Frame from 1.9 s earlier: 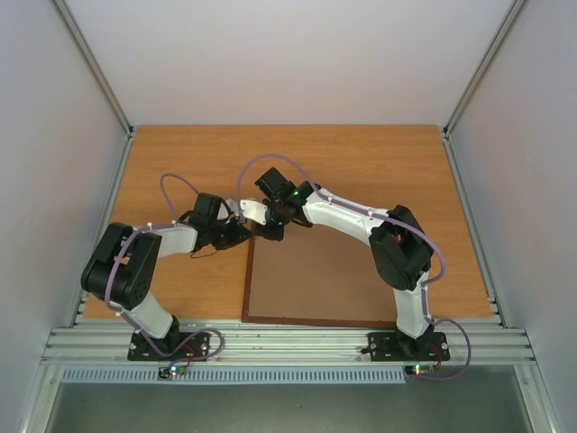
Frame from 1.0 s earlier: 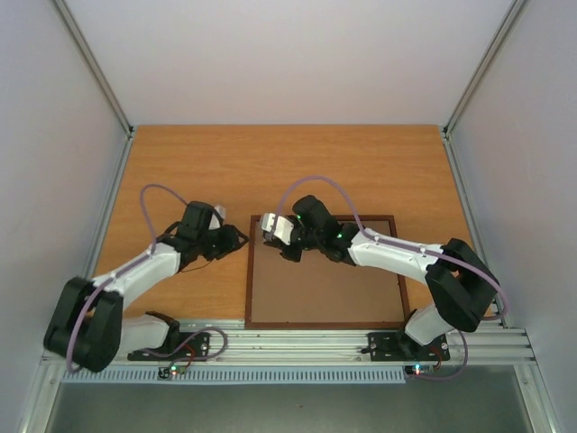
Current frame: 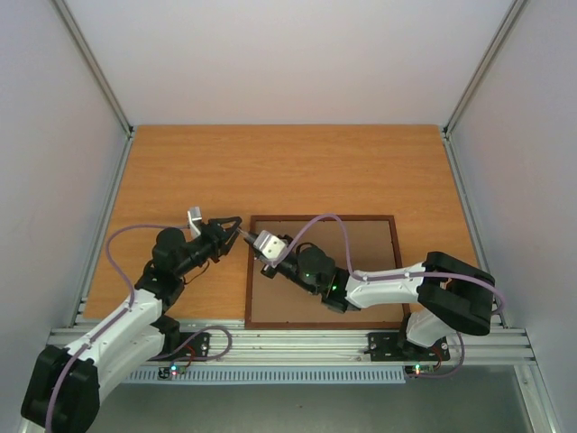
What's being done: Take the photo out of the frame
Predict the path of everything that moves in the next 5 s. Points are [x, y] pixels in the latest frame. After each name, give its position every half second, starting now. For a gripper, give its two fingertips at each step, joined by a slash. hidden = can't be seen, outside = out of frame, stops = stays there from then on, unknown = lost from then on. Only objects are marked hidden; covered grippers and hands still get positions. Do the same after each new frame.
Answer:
clear-handled screwdriver: [250, 237] [251, 236] [250, 236] [250, 236] [255, 235] [263, 233] [272, 234] [273, 239] [271, 242] [269, 242] [266, 239]
robot's left gripper: [241, 225]/[242, 218] [241, 217]/[241, 217] [241, 218]/[241, 218] [240, 218]/[240, 218] [240, 218]/[240, 218] [235, 224]/[238, 220] [231, 229]/[239, 223] [243, 236]/[251, 230] [247, 242]/[252, 238] [252, 240]/[254, 239] [254, 237]/[254, 237]
robot's right gripper: [246, 239]/[248, 235] [253, 246]/[257, 237] [254, 248]/[257, 237] [256, 249]/[258, 241] [258, 245]/[259, 240] [268, 242]/[269, 238] [286, 243]/[286, 239] [286, 248]/[286, 244] [283, 248]/[283, 244] [283, 249]/[282, 245] [280, 244]/[279, 240]

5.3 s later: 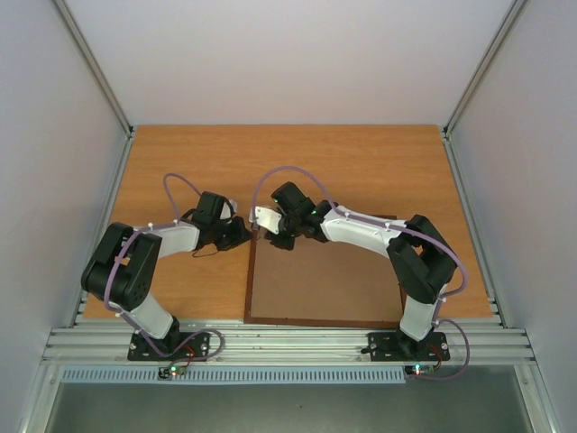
brown wooden picture frame: [325, 266] [329, 266] [330, 266] [330, 266] [330, 266] [330, 266] [330, 266] [329, 265] [329, 265] [325, 264] [304, 246]
clear-handled screwdriver: [263, 236] [261, 236] [271, 233] [296, 233] [316, 235] stops
robot's left gripper: [254, 236]/[255, 236] [257, 236]/[257, 236] [248, 247]/[257, 243] [241, 244]/[261, 241] [241, 251]/[264, 252] [239, 248]/[265, 249] [245, 243]/[266, 243] [250, 241]/[261, 241] [245, 229]/[263, 227] [253, 227]/[259, 227] [224, 237]/[227, 236]
robot's right gripper: [264, 238]/[264, 234] [248, 227]/[248, 223] [260, 224]/[260, 220] [290, 232]/[292, 228] [308, 235]/[310, 231] stops

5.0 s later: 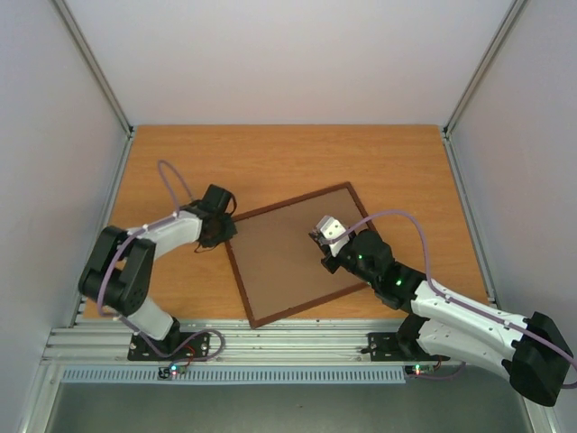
brown wooden picture frame: [304, 247] [302, 238] [307, 239] [307, 239] [307, 239] [308, 239] [312, 239] [317, 233] [312, 225] [302, 217] [295, 215]
robot's left gripper: [226, 234]/[230, 233] [221, 255]/[223, 252] [215, 268]/[224, 255] [193, 235]/[224, 227] [213, 241]/[239, 239] [222, 247]/[241, 246] [229, 255]/[243, 253] [244, 260]/[252, 260] [245, 268]/[251, 267] [253, 272]/[257, 270] [240, 275]/[251, 268]

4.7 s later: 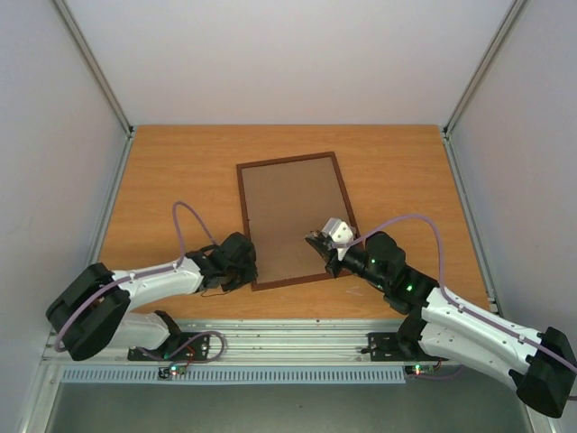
clear-handled screwdriver: [316, 235] [300, 236] [280, 237] [264, 241] [260, 238] [260, 237] [258, 238] [257, 240] stops
robot's left gripper: [253, 274]/[257, 272] [232, 265]/[249, 253] [241, 244]/[253, 231] [256, 235]/[257, 222] [256, 231]/[254, 226] [247, 222]/[247, 222] [244, 221]/[244, 221] [245, 222]/[245, 222] [249, 225]/[250, 225] [250, 227]/[251, 227] [226, 231]/[233, 227]
robot's right gripper: [306, 239]/[309, 235] [296, 238]/[298, 234] [275, 240]/[277, 235] [261, 245]/[263, 241] [259, 241]/[262, 237] [258, 247]/[265, 235] [267, 259]/[274, 241] [266, 257]/[270, 242] [264, 255]/[268, 241] [264, 252]/[265, 247] [271, 250]/[272, 246]

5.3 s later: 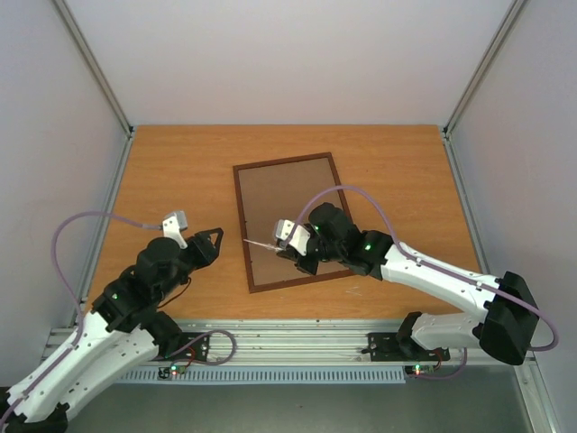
clear-handled screwdriver: [264, 245] [263, 246] [257, 236] [258, 237] [257, 238] [255, 240] [254, 240] [252, 240] [255, 241] [270, 245] [276, 257]
robot's left gripper: [211, 234]/[222, 230] [225, 246]/[238, 238] [239, 244]/[245, 233] [239, 239]/[243, 228] [254, 233]/[256, 227] [255, 225]/[255, 225] [251, 226]/[251, 226] [250, 226]/[250, 226] [250, 227]/[250, 227] [239, 232]/[244, 227] [231, 249]/[242, 243]
robot's right gripper: [278, 254]/[278, 249] [278, 254]/[278, 249] [269, 246]/[269, 242] [271, 244]/[272, 239] [265, 247]/[265, 243] [263, 250]/[264, 243] [259, 252]/[260, 244] [256, 250]/[257, 242] [258, 247]/[259, 242] [283, 250]/[283, 245] [287, 261]/[286, 257]

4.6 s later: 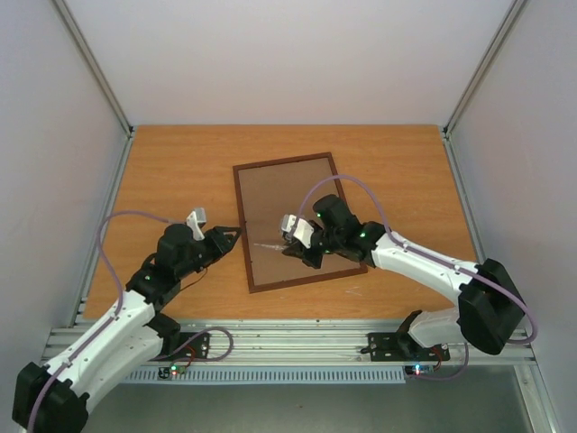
clear-handled screwdriver: [273, 246] [276, 258] [276, 259] [272, 258] [268, 260] [266, 261] [264, 260] [261, 258] [257, 255] [254, 255] [259, 255]
robot's left gripper: [234, 234]/[241, 228] [232, 252]/[244, 246] [240, 248]/[252, 243] [244, 250]/[250, 248] [247, 250]/[250, 249] [247, 250]/[250, 249] [246, 250]/[249, 250] [246, 253]/[247, 252] [248, 253]/[249, 253] [248, 256]/[248, 256] [237, 259]/[246, 256]
robot's right gripper: [284, 252]/[284, 248] [286, 262]/[285, 258] [286, 264]/[284, 261] [282, 260]/[281, 256] [278, 263]/[277, 260] [277, 264]/[276, 260] [274, 264]/[273, 261] [263, 259]/[262, 255] [253, 258]/[252, 254] [249, 261]/[248, 258] [262, 259]/[261, 255]

